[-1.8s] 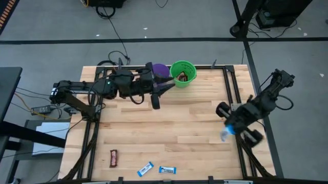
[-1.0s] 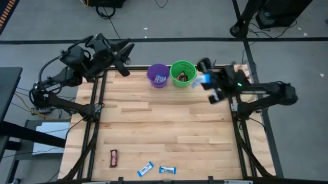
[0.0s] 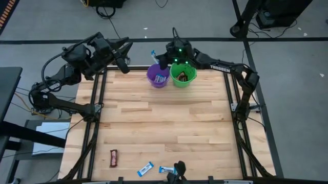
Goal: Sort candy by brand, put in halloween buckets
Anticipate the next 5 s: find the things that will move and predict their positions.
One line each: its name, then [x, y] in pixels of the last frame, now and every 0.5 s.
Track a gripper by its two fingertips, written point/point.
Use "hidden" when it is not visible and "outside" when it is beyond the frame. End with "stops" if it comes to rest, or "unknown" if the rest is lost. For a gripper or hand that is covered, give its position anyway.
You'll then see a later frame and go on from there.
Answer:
blue and white candy bar: [155, 58] [158, 65] hidden [158, 78] stops
robot's left gripper: [128, 38]/[132, 42] [128, 37]/[132, 42] [128, 39]/[132, 43] [123, 42]/[127, 46] [143, 83]/[145, 87] [139, 123]/[140, 127] [124, 153]/[124, 158] [111, 154]/[110, 158] [111, 157]/[111, 162] [115, 159]/[119, 165] [108, 158]/[116, 163]
robot's right gripper: [156, 57]/[157, 57] [157, 59]/[158, 58] [152, 64]/[154, 62] [149, 97]/[148, 93] [155, 113]/[155, 108] [171, 116]/[171, 110] [174, 126]/[174, 119] [175, 129]/[174, 122] [177, 133]/[176, 126] [178, 135]/[177, 129] [179, 136]/[178, 130]

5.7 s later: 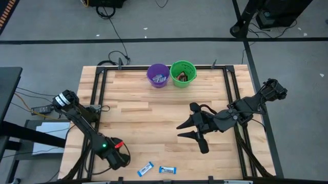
brown candy bar: hidden hidden hidden hidden hidden [161, 95] [164, 59] [176, 62] [180, 61] [180, 72] [179, 77]
robot's left gripper: [112, 157]/[120, 161] [112, 158]/[119, 161] [115, 161]/[118, 163] [125, 159]/[126, 160] [151, 140]/[152, 141] [164, 93]/[164, 94] [165, 59]/[166, 59] [177, 63]/[178, 63] [180, 59]/[182, 61] [182, 59]/[184, 62] [158, 47]/[157, 51]
robot's right gripper: [178, 135]/[177, 129] [178, 135]/[177, 129] [178, 134]/[177, 127] [174, 128]/[174, 121] [174, 124]/[174, 117] [187, 108]/[188, 101] [183, 92]/[185, 86] [182, 80]/[184, 76] [183, 78]/[185, 73] [182, 77]/[184, 72] [186, 85]/[189, 81]

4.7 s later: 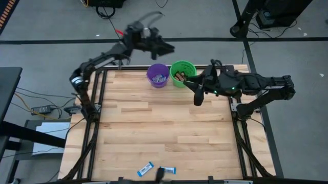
robot's left gripper: [175, 49]/[175, 52] [140, 54]/[140, 60] [116, 65]/[118, 71] [119, 77]/[123, 81] [123, 84]/[125, 88] [117, 86]/[117, 91] [113, 87]/[112, 92] [113, 86]/[113, 90] stops
robot's right gripper: [184, 83]/[186, 78] [186, 87]/[189, 83] [172, 117]/[174, 113] [163, 121]/[164, 116] [151, 130]/[153, 127] [151, 154]/[153, 151] [163, 168]/[164, 164] [175, 169]/[176, 164] [174, 172]/[175, 167] [173, 170]/[174, 166] [170, 169]/[171, 165]

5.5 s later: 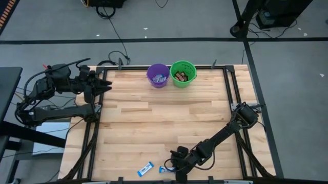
robot's right gripper: [172, 171]/[173, 167] [170, 174]/[171, 169] [168, 173]/[169, 169] [169, 175]/[170, 171] [169, 178]/[170, 175] [168, 170]/[168, 169] [164, 160]/[164, 159] [159, 171]/[159, 171] [165, 176]/[165, 176] [162, 175]/[162, 175] [165, 174]/[165, 174]

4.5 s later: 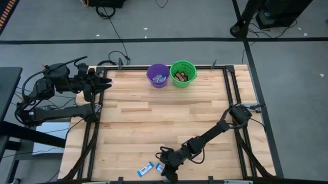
blue and white candy bar: [163, 171] [164, 170] [165, 168] [166, 167] hidden hidden hidden [176, 146] hidden hidden hidden
robot's right gripper: [162, 175]/[162, 175] [165, 174]/[165, 174] [162, 174]/[162, 174] [167, 170]/[167, 170] [172, 151]/[172, 151] [171, 147]/[171, 147] [173, 148]/[173, 148] [173, 144]/[174, 138] [174, 146]/[178, 138] [171, 150]/[174, 143] [170, 153]/[173, 146]

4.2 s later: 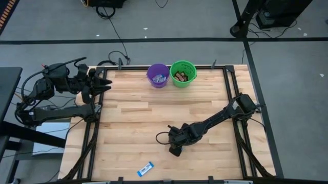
blue and white candy bar: hidden hidden hidden [169, 151] [169, 151] [169, 152] [167, 141] [162, 122] [162, 103] [164, 91] [165, 82]
robot's left gripper: [113, 82]/[112, 87] [113, 82]/[112, 87] [113, 82]/[112, 87] [113, 82]/[112, 87] [113, 82]/[112, 87] [113, 81]/[112, 86] [113, 81]/[112, 86] [113, 82]/[112, 87] [113, 82]/[112, 88] [113, 71]/[116, 76] [129, 56]/[134, 60]
robot's right gripper: [174, 146]/[178, 139] [170, 151]/[174, 145] [171, 151]/[175, 145] [171, 152]/[175, 146] [171, 153]/[175, 148] [174, 153]/[174, 153] [166, 144]/[166, 144] [164, 124]/[164, 124] [168, 103]/[168, 103] [171, 87]/[171, 87] [164, 65]/[164, 65]

